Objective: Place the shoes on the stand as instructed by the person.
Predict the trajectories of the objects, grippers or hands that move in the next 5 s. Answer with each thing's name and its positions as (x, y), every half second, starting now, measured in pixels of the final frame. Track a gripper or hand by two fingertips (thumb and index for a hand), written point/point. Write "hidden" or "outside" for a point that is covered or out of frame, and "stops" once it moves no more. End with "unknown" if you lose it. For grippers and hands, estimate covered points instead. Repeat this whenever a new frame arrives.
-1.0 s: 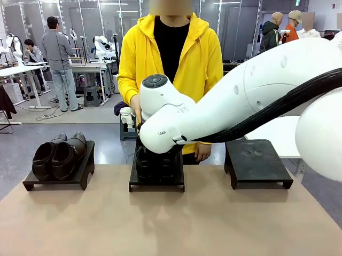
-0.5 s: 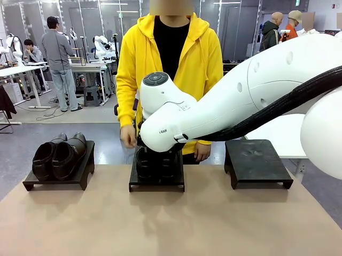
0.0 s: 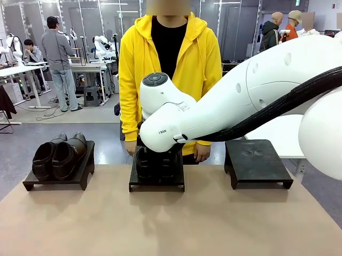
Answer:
hand on the left: (135, 153)/(133, 157) (134, 155)/(132, 159) (134, 158)/(131, 162) (134, 158)/(131, 162) (135, 158)/(132, 162) (135, 158)/(133, 162) (138, 154)/(135, 158) (141, 149)/(137, 154) (134, 153)/(131, 157) (120, 157)/(117, 162) (119, 158)/(117, 163)
hand on the right: (194, 157)/(197, 162) (194, 158)/(196, 162) (192, 158)/(195, 163) (194, 158)/(196, 162) (195, 158)/(197, 162) (196, 157)/(198, 162) (198, 157)/(200, 162) (200, 157)/(202, 162) (192, 158)/(194, 162) (183, 156)/(184, 161) (182, 157)/(183, 162)
robot's right gripper: (168, 151)/(147, 150) (168, 151)/(147, 150) (174, 136)/(150, 131) (196, 135)/(174, 119) (239, 138)/(227, 111) (288, 157)/(284, 127) (291, 163)/(286, 133) (290, 163)/(286, 133) (310, 159)/(308, 127) outside outside

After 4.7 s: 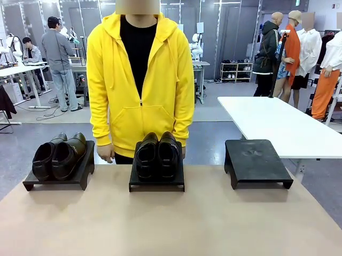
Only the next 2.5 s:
hand on the left: (113, 158)/(111, 163) (123, 159)/(120, 163) (126, 159)/(124, 164) stops
hand on the right: (181, 155)/(181, 159) (182, 159)/(183, 163) (183, 161)/(185, 165) stops

